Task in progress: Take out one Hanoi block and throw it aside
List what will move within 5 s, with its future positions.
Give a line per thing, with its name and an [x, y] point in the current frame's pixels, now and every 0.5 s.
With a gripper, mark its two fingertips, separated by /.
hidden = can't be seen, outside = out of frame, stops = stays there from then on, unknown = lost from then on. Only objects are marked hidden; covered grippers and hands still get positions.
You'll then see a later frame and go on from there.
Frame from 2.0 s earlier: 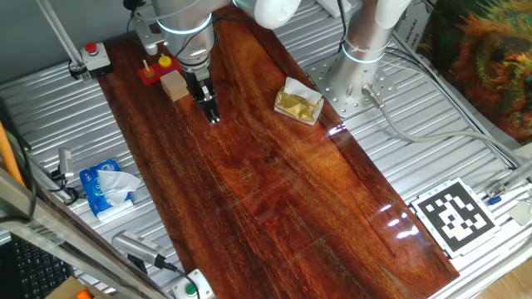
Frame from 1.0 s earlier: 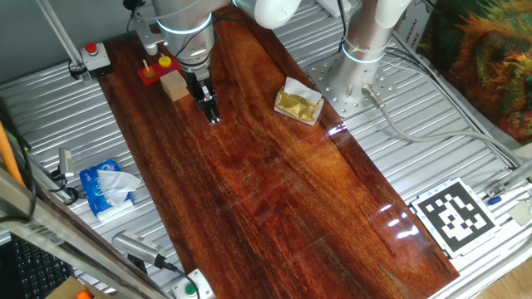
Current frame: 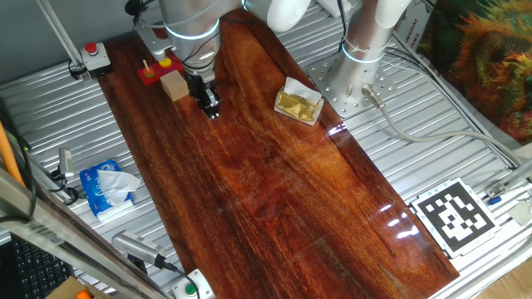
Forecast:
black robot gripper: [209, 118]/[218, 115] [203, 109]/[215, 103] [193, 93]/[205, 86] [176, 69]/[188, 63] [160, 47]/[169, 40] [157, 46]/[165, 38] [161, 52]/[169, 43] stops

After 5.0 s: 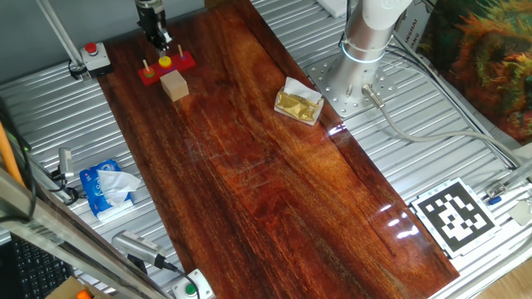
black robot gripper: [162, 54]/[170, 46] [164, 55]/[168, 49] [164, 58]/[167, 51] [164, 57]/[166, 49] [162, 53]/[164, 45] [160, 49]/[161, 41] [161, 52]/[161, 44] [163, 56]/[162, 48] [164, 57]/[162, 49] [167, 63]/[165, 55] [167, 65]/[165, 57]

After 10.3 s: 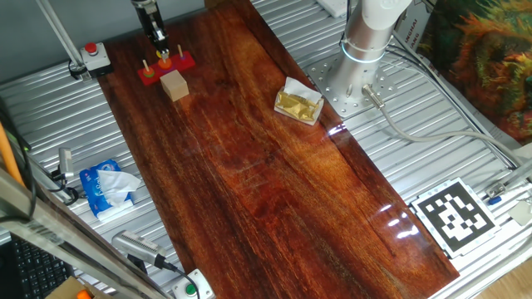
yellow Hanoi disc: [163, 53] [162, 56] [160, 60] [158, 63] [154, 67] stops
black robot gripper: [165, 57]/[163, 51] [164, 60]/[162, 54] [162, 64]/[160, 57] [160, 68]/[158, 61] [156, 71]/[154, 65] stops

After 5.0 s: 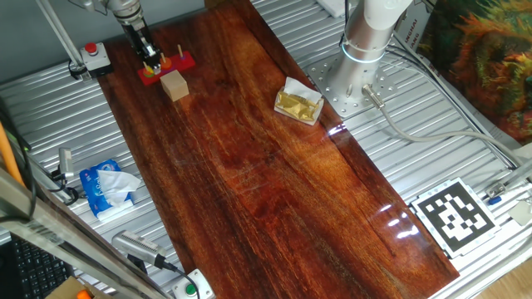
yellow Hanoi disc: [155, 68] [159, 72] [165, 75] [168, 76] [171, 76] stops
black robot gripper: [158, 71]/[155, 66] [162, 75]/[159, 69] [167, 78]/[165, 72] [171, 78]/[168, 72] [175, 79]/[171, 73] [175, 81]/[171, 74] [175, 82]/[171, 73] [178, 87]/[173, 77] [177, 96]/[173, 87] [169, 105]/[167, 96] [160, 110]/[157, 101]

